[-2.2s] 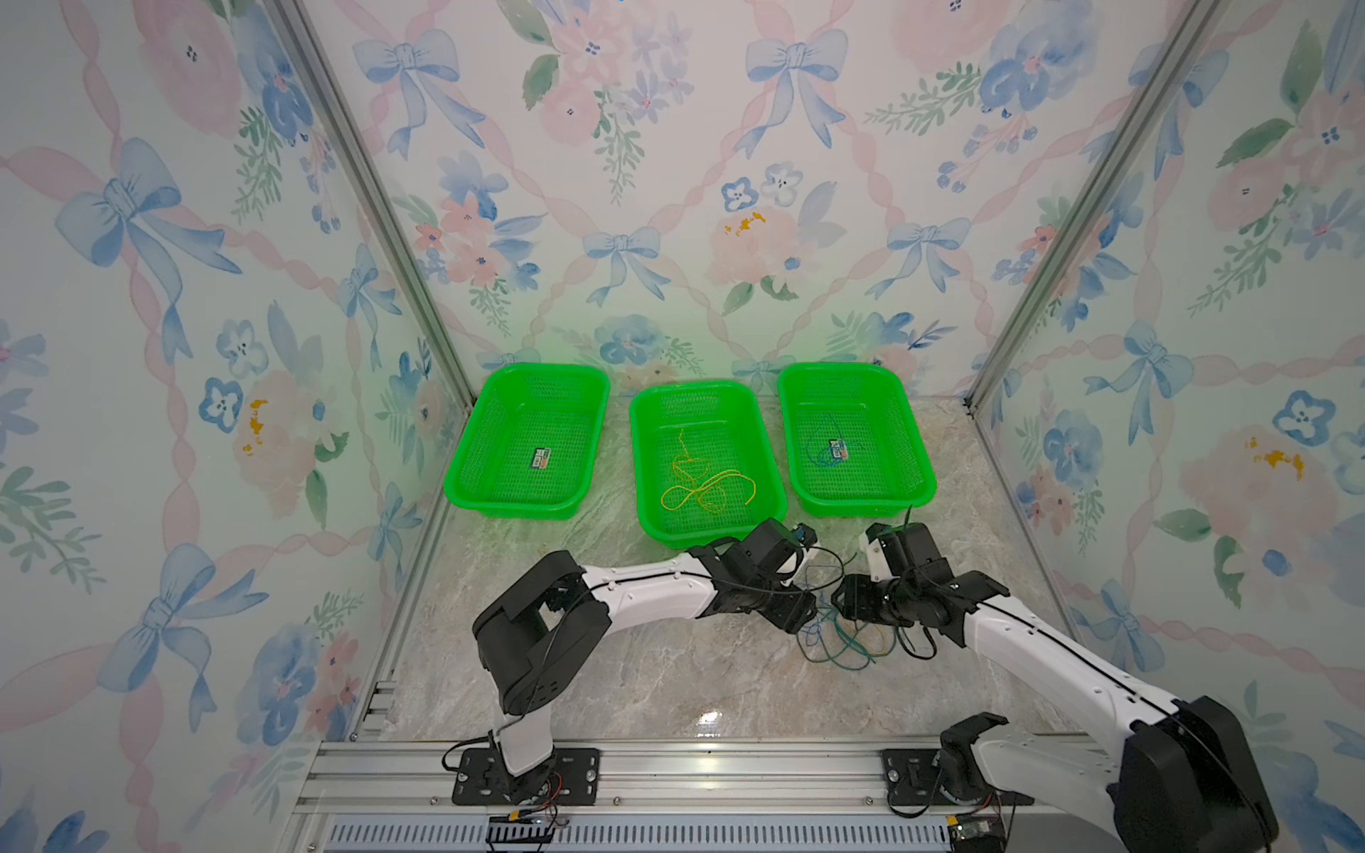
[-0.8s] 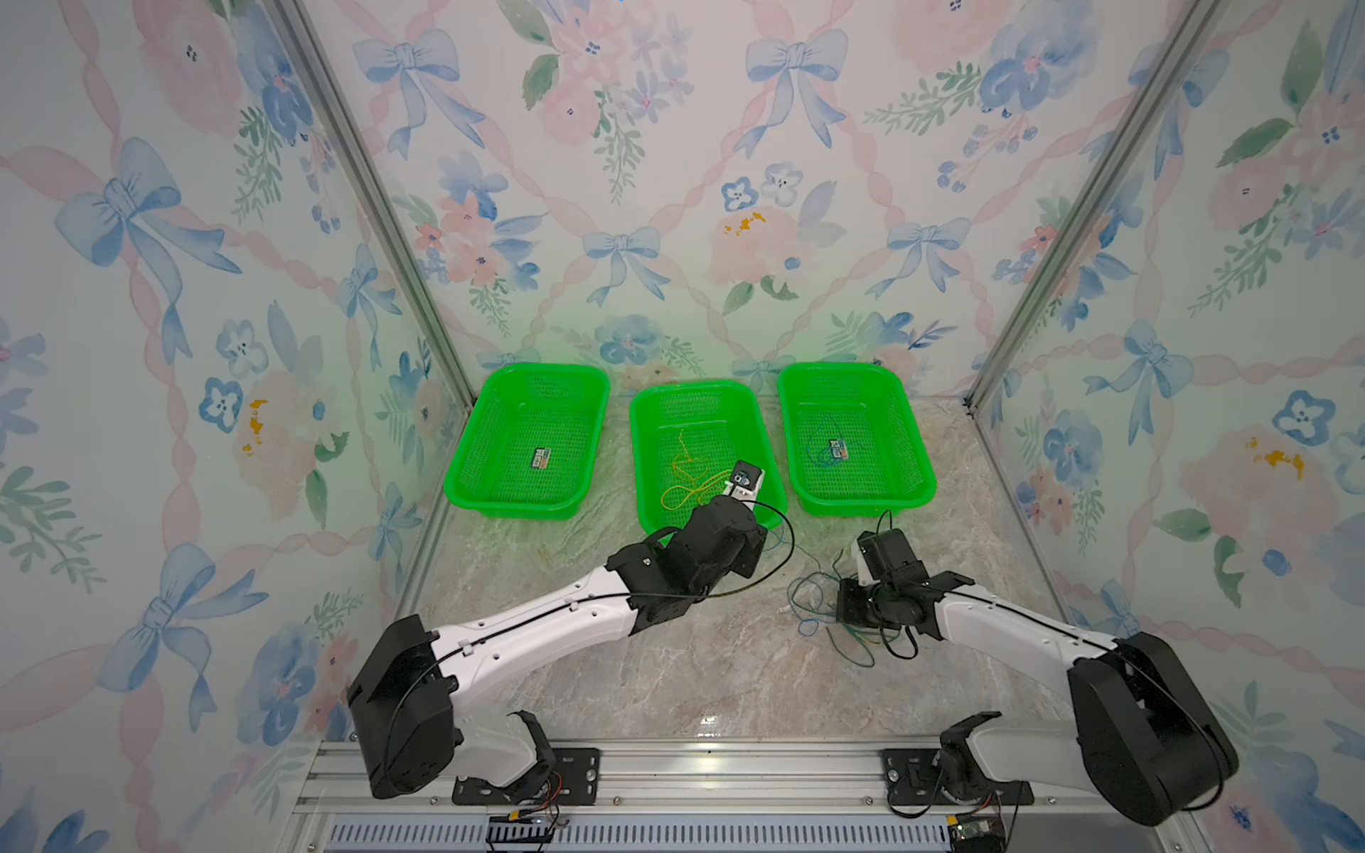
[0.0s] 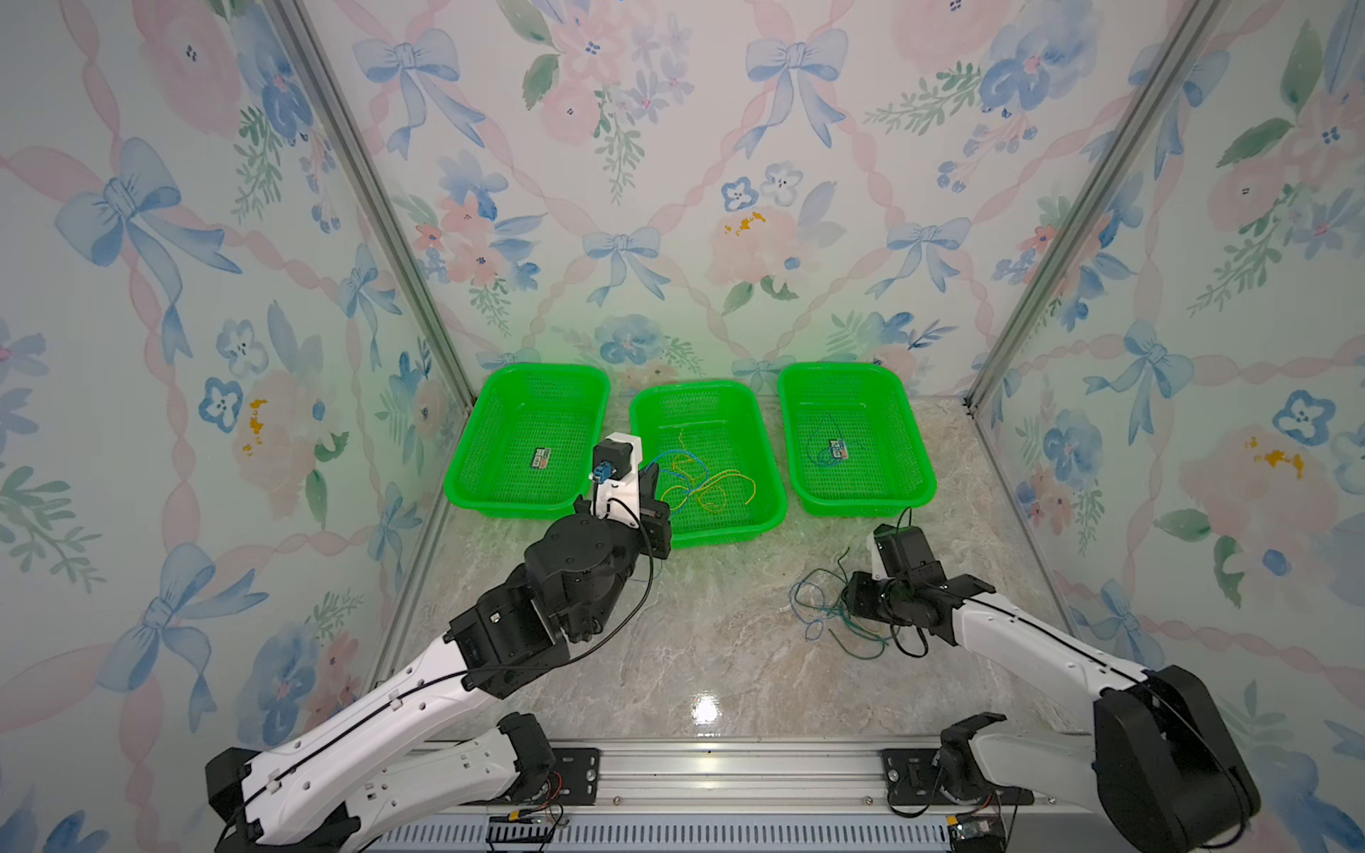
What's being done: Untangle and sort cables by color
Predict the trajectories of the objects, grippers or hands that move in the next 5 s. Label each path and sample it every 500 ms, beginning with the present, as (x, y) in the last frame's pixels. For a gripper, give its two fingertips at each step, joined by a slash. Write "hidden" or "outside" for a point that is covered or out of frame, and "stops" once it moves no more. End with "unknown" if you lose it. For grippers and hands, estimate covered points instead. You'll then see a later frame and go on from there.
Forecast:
blue cable: (682, 476) (722, 516) (751, 568) (781, 566) (804, 496) (823, 435) stops
blue cable: (821, 608) (821, 608) (821, 608) (821, 608) (821, 608) (821, 608) (821, 608) (823, 607) (832, 596) (844, 574) (838, 565)
green cable: (855, 621) (857, 618) (857, 618) (857, 618) (857, 618) (857, 618) (857, 618) (858, 618) (862, 606) (867, 581) (867, 584)
green cable: (857, 612) (857, 612) (857, 612) (857, 612) (857, 612) (857, 612) (857, 612) (859, 611) (864, 599) (872, 586) (876, 602)
green cable: (862, 603) (862, 603) (862, 603) (862, 603) (862, 603) (862, 603) (862, 603) (862, 603) (864, 590) (868, 570) (872, 577)
robot's left gripper: (656, 467)/(658, 467) (704, 487)/(705, 488) (748, 521)/(749, 522) (735, 511)/(764, 541) (748, 535)/(781, 566) (755, 553)/(789, 582) (767, 569)/(805, 596) (789, 589)/(823, 614) (783, 602)/(816, 630) (766, 579)/(800, 600) (783, 551)/(809, 568)
robot's right gripper: (841, 592)/(857, 597) (811, 523)/(839, 512) (749, 557)/(766, 526) (781, 487)/(781, 487) (862, 358)/(862, 358) (860, 405)/(876, 403) (868, 439)/(891, 440) (832, 585)/(858, 587) (839, 587)/(841, 588) (864, 547)/(865, 547) (854, 542)/(855, 543)

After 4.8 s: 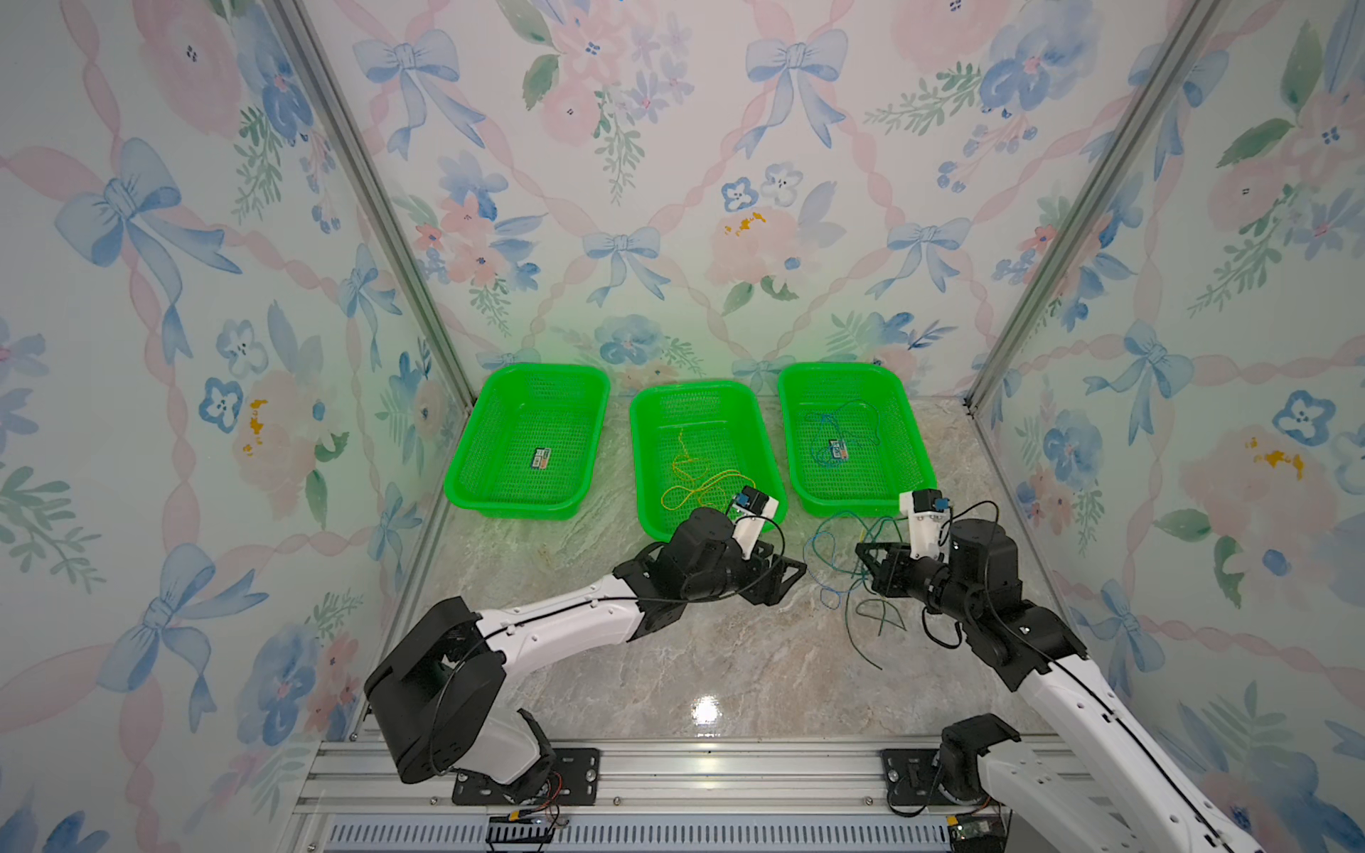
blue cable: (842, 567) (827, 559) (780, 534) (734, 509) (764, 461) (825, 443) stops
green cable: (868, 584) (862, 584) (839, 583) (816, 582) (813, 582) (813, 582) (813, 582) (813, 582) (811, 582) (824, 593) (845, 599)
green cable: (872, 576) (870, 581) (870, 595) (870, 608) (870, 610) (870, 610) (870, 610) (870, 610) (868, 603) stops
robot's left gripper: (773, 551)/(805, 570) (796, 560)/(797, 561) (763, 551)/(764, 551) (718, 511)/(720, 512) (740, 446)/(742, 446) (847, 402)/(849, 402) (837, 432)/(862, 438) (773, 414)/(810, 424) (663, 512)/(718, 527) (696, 528)/(747, 549) (774, 527)/(814, 552)
robot's right gripper: (859, 546)/(860, 546) (845, 548)/(846, 549) (858, 567)/(858, 567) (831, 573)/(849, 575) (830, 524)/(856, 522) (892, 505)/(929, 530) (875, 523)/(912, 545) (814, 554)/(847, 560) (805, 548)/(808, 549) (824, 518)/(825, 518) (830, 523)/(830, 523)

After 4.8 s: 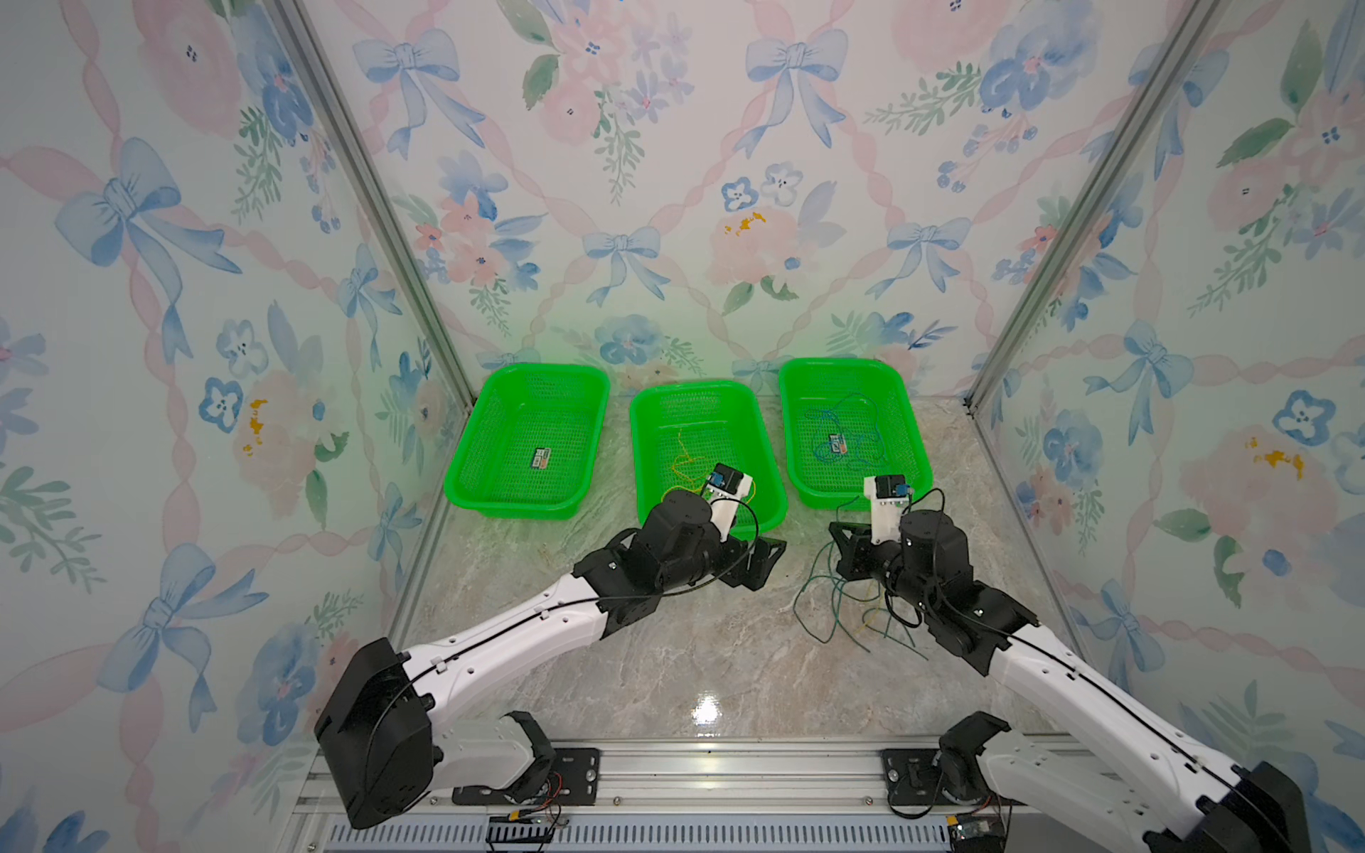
green cable: (832, 599) (856, 606) (873, 658) (878, 675) (879, 676) (879, 674) (875, 673) (861, 649) (753, 534) (622, 456) (569, 452)
robot's left gripper: (737, 521)/(785, 546) (785, 545)/(821, 569) (821, 583)/(853, 614) (822, 606)/(854, 636) (840, 633)/(867, 667) (860, 634)/(873, 652) (853, 641)/(860, 650) (822, 641)/(823, 643) (707, 483)/(709, 484) (556, 446)/(558, 445) (521, 476)/(524, 475)
robot's right gripper: (831, 524)/(832, 524) (835, 517)/(836, 517) (837, 516)/(837, 516) (862, 520)/(863, 520) (866, 544)/(871, 546) (883, 532)/(890, 536) (889, 534)/(899, 541) (888, 533)/(902, 542) (856, 530)/(881, 541) (829, 537)/(855, 544) (825, 545)/(852, 552)

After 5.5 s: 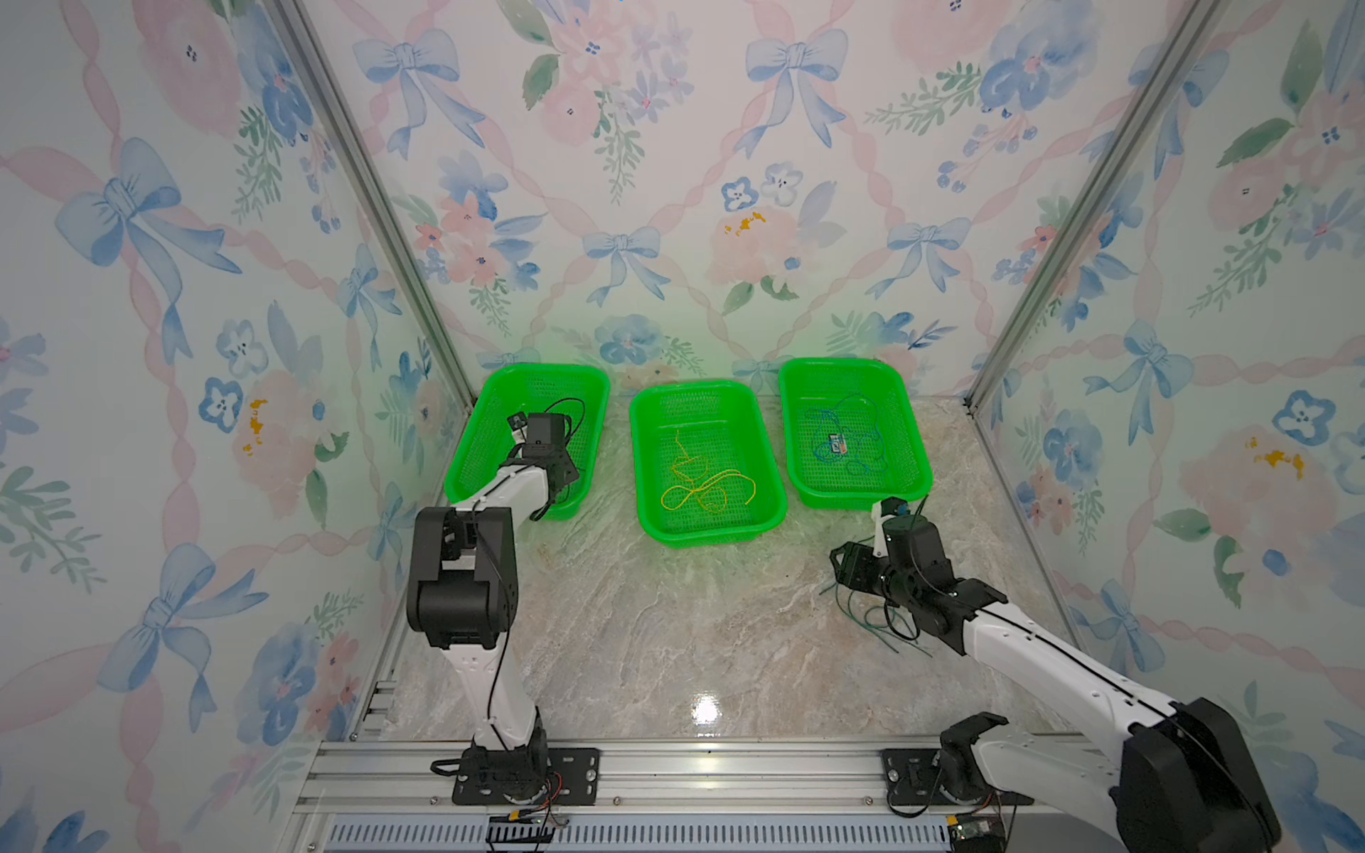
green plastic basket: (529, 439) (550, 445) stops
green cable: (874, 608) (874, 608) (874, 608) (874, 608) (880, 596) (886, 575) (890, 551) (892, 545) (894, 542) (881, 537) (870, 534)
green cable: (877, 599) (877, 599) (877, 599) (877, 599) (875, 581) (878, 557) (886, 535) (892, 530) (898, 527) (889, 527) (881, 528)
robot's left gripper: (533, 480)/(560, 467) (580, 487)/(602, 478) (554, 469)/(582, 456) (577, 486)/(611, 475) (649, 526)/(688, 525) (711, 528)/(751, 538) (815, 565)/(853, 597) (844, 557)/(878, 595) (840, 542)/(875, 581) (841, 522)/(875, 563) (849, 512)/(870, 535)
robot's right gripper: (831, 553)/(858, 560) (845, 560)/(872, 569) (844, 558)/(871, 567) (842, 572)/(867, 580) (841, 563)/(841, 563) (869, 522)/(869, 522) (882, 507)/(882, 507) (882, 496)/(882, 496) (885, 491)/(885, 491) (873, 488)/(873, 488) (860, 492)/(861, 492)

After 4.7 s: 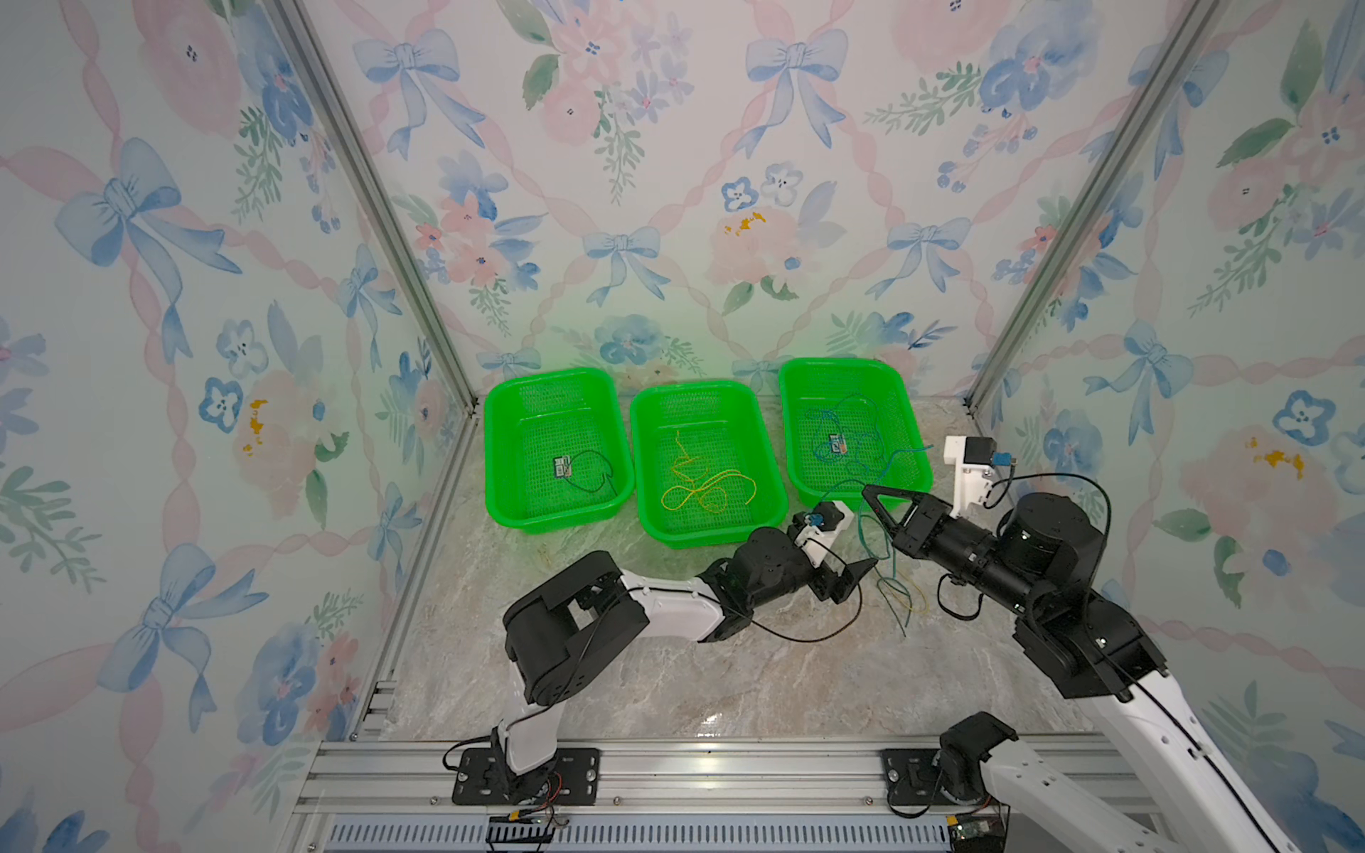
green cable: (877, 535) (866, 533) (819, 550) (712, 483) (600, 460) (573, 469) (564, 473) stops
green cable: (885, 527) (879, 529) (872, 548) (856, 539) (846, 533) (843, 533) (842, 530) (832, 518) (808, 522) (787, 525) (703, 462)
robot's left gripper: (843, 521)/(877, 561) (857, 521)/(860, 525) (804, 521)/(806, 522) (704, 476)/(706, 477) (571, 428)/(573, 427) (539, 452)/(547, 449) (521, 453)/(558, 439) (647, 461)/(683, 458) (743, 522)/(775, 539) (764, 532)/(765, 532) (703, 469)/(704, 470)
robot's right gripper: (867, 489)/(867, 489) (860, 492)/(860, 492) (866, 521)/(866, 521) (850, 516)/(850, 516) (828, 516)/(828, 516) (828, 518)/(828, 518) (830, 519)/(830, 519) (822, 500)/(823, 500) (792, 512)/(792, 512) (775, 527)/(776, 526) (770, 535)/(788, 521)

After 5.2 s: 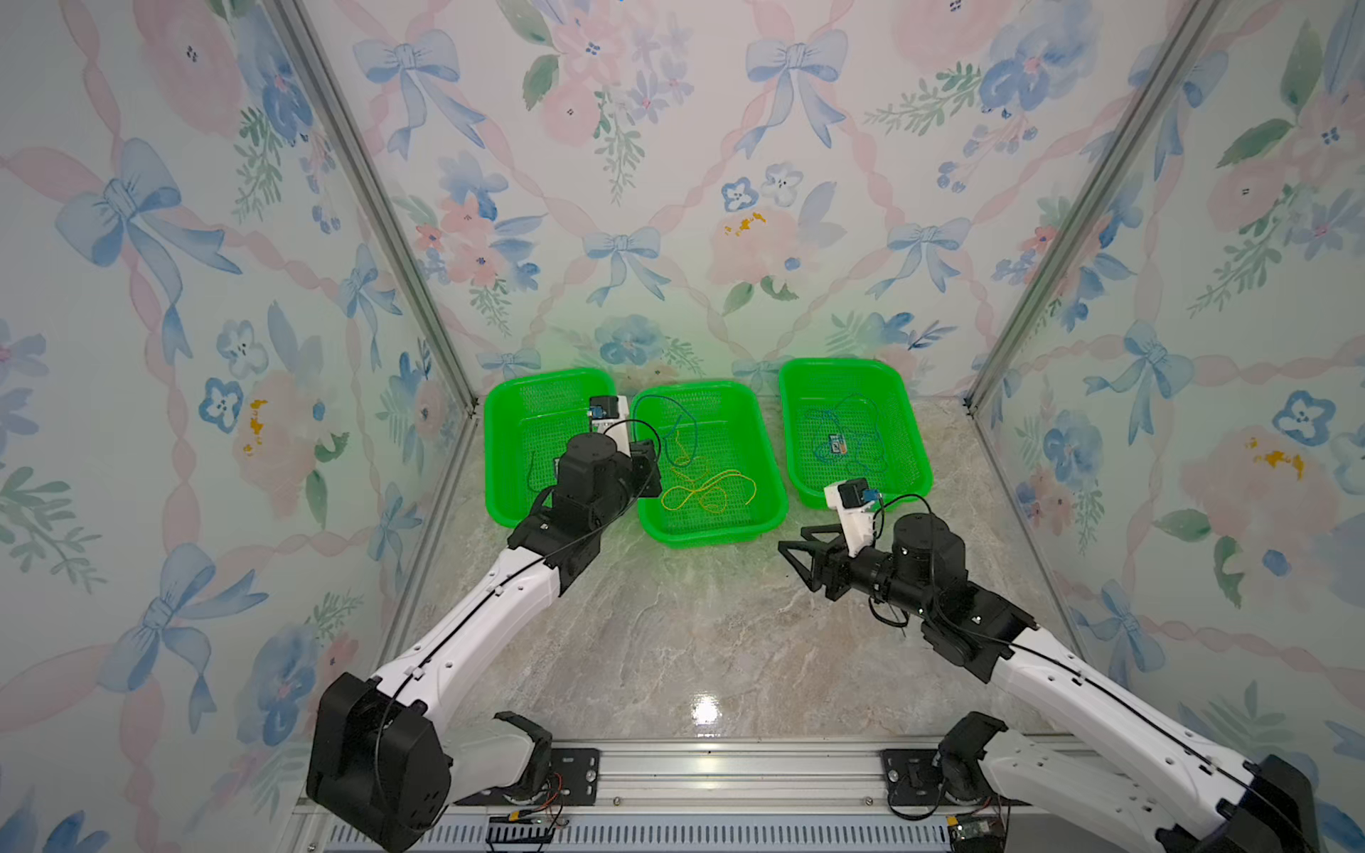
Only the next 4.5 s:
green cable: (670, 437) (589, 463) (577, 476) (573, 482) stops
green cable: (896, 606) (896, 606) (896, 606) (896, 604) (895, 580) (878, 575) (840, 591) (836, 625) (832, 659) (832, 659)
robot's left gripper: (650, 444)/(652, 443) (567, 459)/(569, 458) (555, 488)/(576, 480) (530, 462)/(566, 444) (556, 495)/(596, 479) (629, 505)/(668, 500) (732, 529)/(770, 538) (717, 537)/(757, 548) (659, 540)/(705, 547) (666, 558)/(707, 569)
robot's right gripper: (779, 542)/(800, 529) (801, 550)/(828, 544) (877, 564)/(904, 574) (866, 573)/(886, 580) (874, 561)/(876, 562) (859, 542)/(860, 542) (818, 539)/(818, 539) (781, 503)/(781, 503) (714, 434)/(714, 434) (702, 440)/(714, 438)

